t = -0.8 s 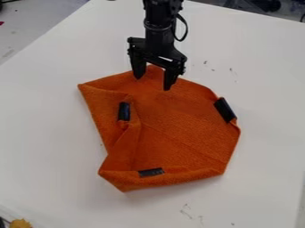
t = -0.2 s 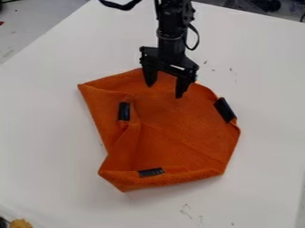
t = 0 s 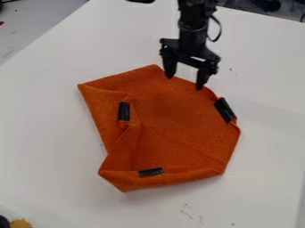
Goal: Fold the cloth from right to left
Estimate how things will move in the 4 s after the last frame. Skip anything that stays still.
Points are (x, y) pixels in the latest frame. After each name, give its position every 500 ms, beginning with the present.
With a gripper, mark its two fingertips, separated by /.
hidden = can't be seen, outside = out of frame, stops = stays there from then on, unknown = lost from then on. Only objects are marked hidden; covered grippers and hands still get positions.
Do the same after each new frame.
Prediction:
orange cloth: (161, 127) (161, 127) (161, 127) (161, 126) (160, 126) (155, 126) (146, 129) (138, 129) (134, 131)
black robot gripper: (170, 78)/(199, 89) (200, 84)/(232, 95) (209, 95)/(242, 107) (213, 95)/(235, 102) (218, 94)/(228, 98) (196, 93)/(202, 95) (157, 90)/(163, 92) (117, 105)/(123, 105) (90, 127)/(106, 126)

